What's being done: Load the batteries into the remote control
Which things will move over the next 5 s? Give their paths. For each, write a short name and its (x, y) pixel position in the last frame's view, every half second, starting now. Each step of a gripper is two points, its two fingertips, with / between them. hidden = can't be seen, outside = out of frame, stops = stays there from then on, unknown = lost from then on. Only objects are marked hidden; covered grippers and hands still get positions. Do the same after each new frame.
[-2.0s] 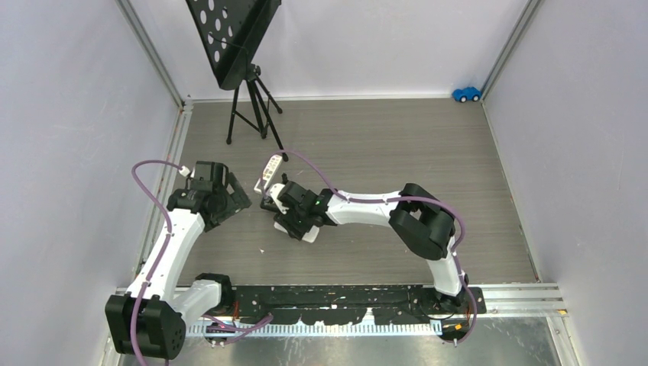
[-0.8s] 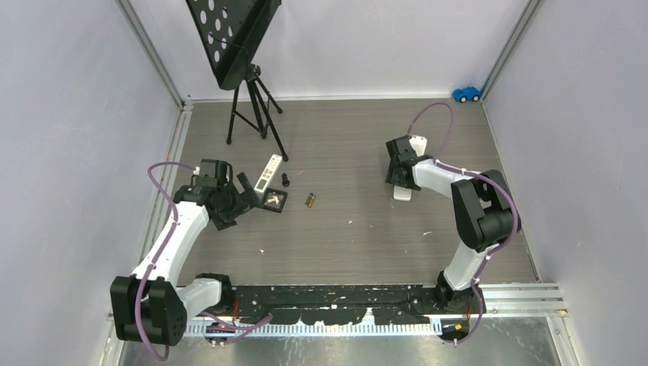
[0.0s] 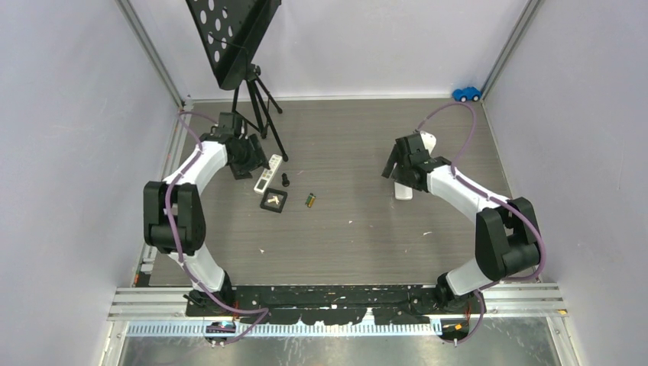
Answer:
white remote control with display: (268, 174) (268, 174) (267, 174) (257, 177) (270, 190) (296, 202) (305, 203) (310, 196) (316, 190) stops
robot's left gripper: (252, 175)/(268, 167) (257, 174)/(276, 169) (261, 175)/(273, 173) (251, 179)/(260, 178) (258, 189)/(267, 185) (303, 203)/(308, 199) (310, 199)/(311, 194) (303, 188)/(313, 182) (292, 189)/(307, 194) (308, 188)/(315, 191) (310, 190)/(313, 192)
robot's right gripper: (388, 174)/(409, 182) (385, 184)/(406, 192) (384, 183)/(403, 191) (382, 185)/(401, 193) (365, 181)/(384, 191) (309, 187)/(322, 198) (307, 169)/(311, 177) (322, 171)/(325, 181) (325, 169)/(328, 182) (319, 179)/(321, 192) (319, 177)/(321, 190)

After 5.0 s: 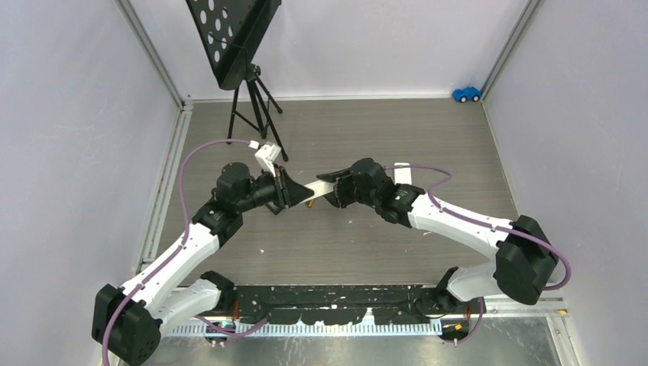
white remote control with display: (314, 191) (317, 190) (312, 190) (311, 192) (309, 189) (308, 185) (304, 194) (300, 204) (296, 212) (297, 216) (307, 220)
small white battery cover: (325, 187) (332, 187) (329, 190) (328, 193) (330, 189) (332, 185) (341, 194) (350, 204) (358, 214) (363, 222) (363, 222)
robot's left gripper: (310, 190)/(312, 192) (315, 187)/(317, 188) (316, 189)/(317, 188) (314, 191)/(315, 190) (314, 188)/(314, 187) (309, 185)/(310, 183) (308, 195)/(310, 193) (301, 207)/(304, 205) (296, 211)/(299, 210) (298, 215)/(300, 214) (311, 216)/(313, 217)
robot's right gripper: (319, 177)/(321, 189) (332, 170)/(345, 188) (326, 195)/(336, 192) (317, 189)/(321, 191) (321, 188)/(321, 188) (326, 181)/(331, 185) (334, 190)/(336, 192) (341, 194)/(341, 194) (357, 210)/(359, 211) (357, 201)/(375, 206) (327, 216)/(336, 209)

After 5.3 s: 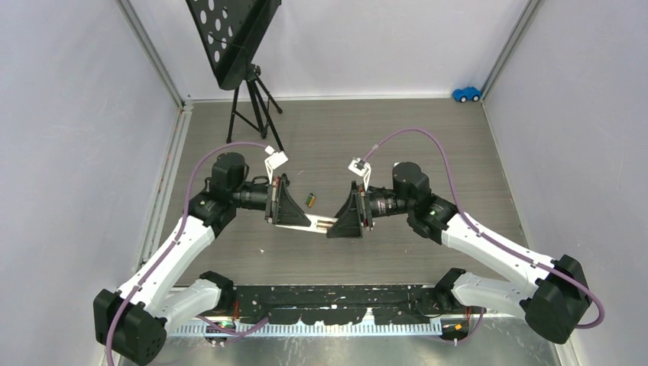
white remote control with display: (307, 222) (305, 227) (305, 224) (309, 191) (303, 180) (293, 179) (272, 195) (264, 201) (262, 200) (260, 200) (257, 197)
robot's left gripper: (310, 220)/(311, 222) (308, 226)/(307, 228) (309, 204)/(312, 211) (305, 178)/(311, 177) (307, 169)/(308, 168) (301, 170)/(303, 169) (265, 191)/(270, 189) (262, 195)/(267, 193) (259, 194)/(265, 193) (258, 194)/(264, 193) (255, 191)/(261, 190)
robot's right gripper: (327, 232)/(330, 222) (322, 230)/(322, 226) (320, 225)/(321, 221) (324, 195)/(326, 192) (315, 186)/(317, 186) (316, 186)/(324, 188) (319, 185)/(327, 187) (313, 196)/(320, 198) (311, 195)/(317, 197) stops

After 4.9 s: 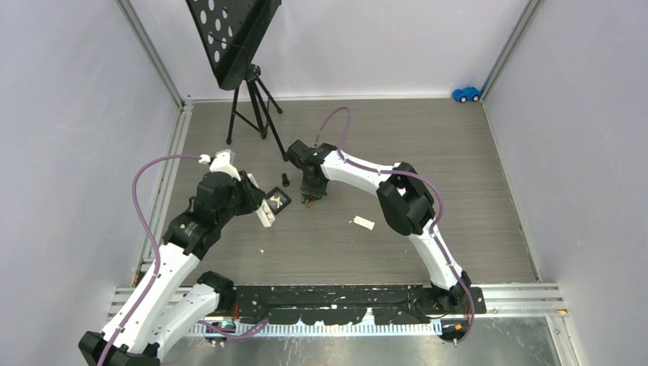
white remote control with display: (258, 199) (260, 198) (283, 198) (307, 192) (313, 188) (314, 188) (314, 187) (313, 186) (313, 183) (313, 179) (312, 177)
small green and gold battery: (312, 201) (317, 204) (328, 192) hidden (320, 205) (320, 205) (320, 204) (319, 202) (320, 199) (321, 192) (320, 189)
robot's left gripper: (256, 193)/(262, 192) (254, 189)/(259, 188) (288, 191)/(292, 191) (315, 181)/(317, 181) (320, 181)/(321, 181) (320, 181)/(322, 180) (321, 179)/(322, 179) (321, 178)/(322, 178) (320, 176)/(321, 175) (320, 171)/(320, 169) (319, 171)/(319, 168)
robot's right gripper: (310, 198)/(314, 199) (311, 201)/(312, 201) (334, 186)/(334, 186) (324, 179)/(325, 178) (316, 191)/(316, 191) (317, 196)/(317, 195) (316, 198)/(319, 196) (315, 199)/(319, 195) (317, 191)/(319, 190) (319, 188)/(324, 184) (319, 188)/(329, 181)

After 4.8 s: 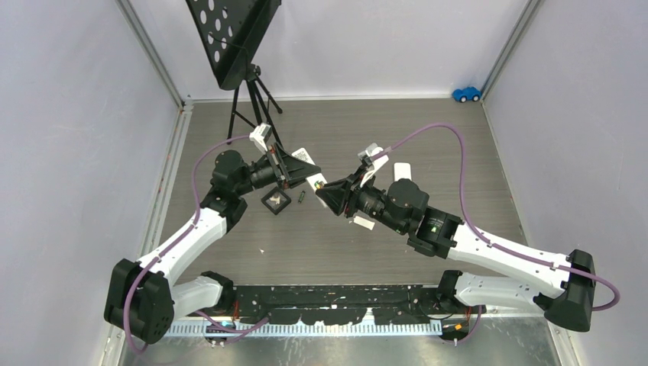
white remote control with display: (313, 178) (312, 176) (309, 170) (310, 170) (309, 171) (307, 170) (309, 174) (304, 177) (277, 191) (251, 205) (248, 206)
small green and gold battery: (321, 190) (320, 188) (319, 183) (320, 185) (320, 187) (318, 186) (319, 189) (314, 192) (287, 204) (260, 217) (257, 219)
robot's left gripper: (319, 171)/(320, 169) (319, 168)/(319, 166) (316, 162)/(316, 160) (316, 162)/(316, 160) (315, 162)/(316, 161) (314, 162)/(314, 161) (315, 165)/(315, 163) (312, 167)/(313, 165) (272, 190)/(276, 189) (248, 199)/(253, 197) (243, 200)/(249, 199)
robot's right gripper: (318, 189)/(325, 184) (323, 184)/(343, 179) (318, 178)/(331, 188) (311, 170)/(319, 181) (309, 173)/(312, 179) (308, 171)/(312, 180) (317, 181)/(319, 183) (317, 183)/(326, 188) (309, 174)/(324, 179) (298, 197)/(311, 199) (301, 195)/(311, 197)

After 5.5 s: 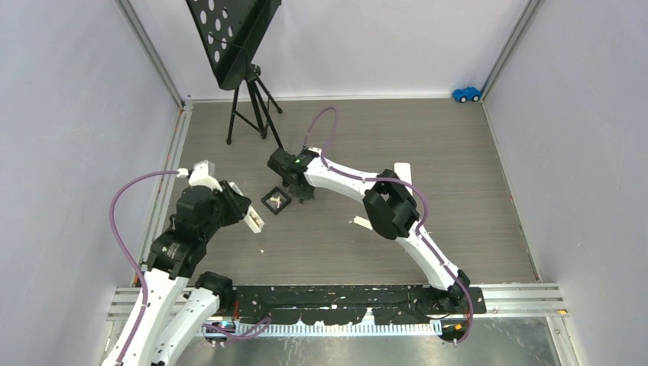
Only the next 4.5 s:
white remote control with display: (245, 207) (257, 205) (265, 205) (265, 205) (267, 205) (271, 204) (274, 204) (276, 203) (282, 203) (301, 199)
small green and gold battery: (254, 220) (266, 218) (273, 217) (273, 217) (276, 217) (280, 217) (283, 217) (284, 217) (290, 217) (308, 213)
small green and gold battery: (302, 196) (341, 205) hidden (375, 217) (375, 217) hidden hidden hidden hidden hidden
robot's left gripper: (243, 201)/(248, 199) (256, 198)/(261, 197) (264, 197)/(269, 196) (265, 198)/(269, 197) (265, 198)/(269, 197) (272, 196)/(277, 196) (275, 195)/(279, 195) (276, 195)/(280, 195) (280, 196)/(284, 195) (306, 194)/(308, 192)
robot's right gripper: (303, 197)/(305, 197) (345, 203)/(345, 204) (382, 217)/(382, 218) (379, 215)/(382, 219) (371, 206)/(384, 211) (378, 216)/(389, 208) (375, 221)/(381, 210) (377, 219)/(380, 211) (376, 214)/(377, 211) (368, 183)/(370, 181)

